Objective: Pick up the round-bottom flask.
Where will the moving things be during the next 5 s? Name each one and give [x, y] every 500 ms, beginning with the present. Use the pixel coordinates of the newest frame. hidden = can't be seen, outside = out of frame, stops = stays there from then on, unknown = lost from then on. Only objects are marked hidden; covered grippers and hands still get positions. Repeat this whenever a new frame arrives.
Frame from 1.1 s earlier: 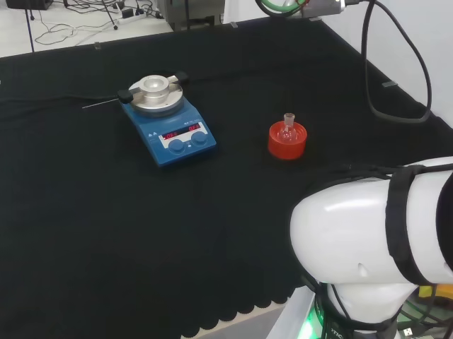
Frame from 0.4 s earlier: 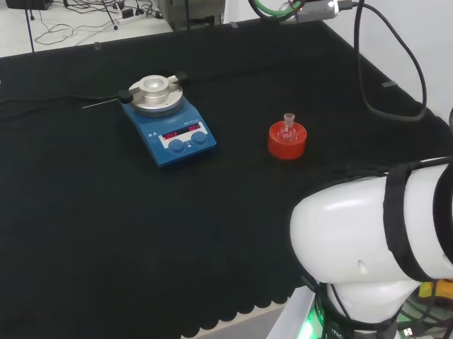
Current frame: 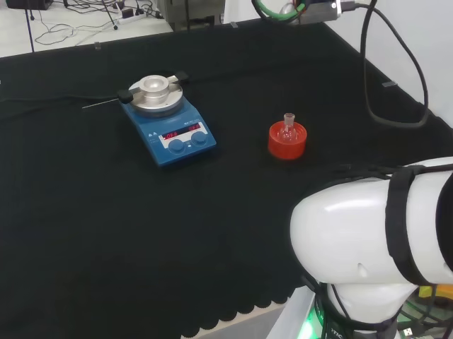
robot's hand: outside outside [263, 16] [267, 47] [269, 72] [277, 84] [283, 100] [285, 114] [290, 117] stops

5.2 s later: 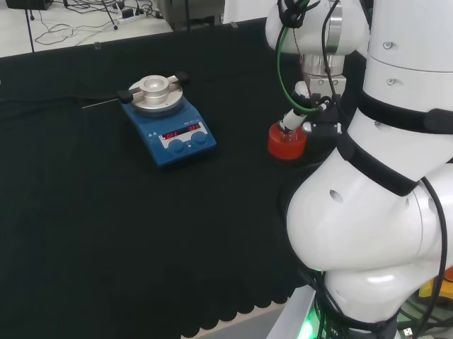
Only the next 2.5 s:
clear glass round-bottom flask: [288, 130] [288, 130] [288, 129] [287, 122] [287, 113] [287, 106]
robot's hand: [289, 119] [290, 120] [291, 121] [292, 122] [293, 116] [289, 94]

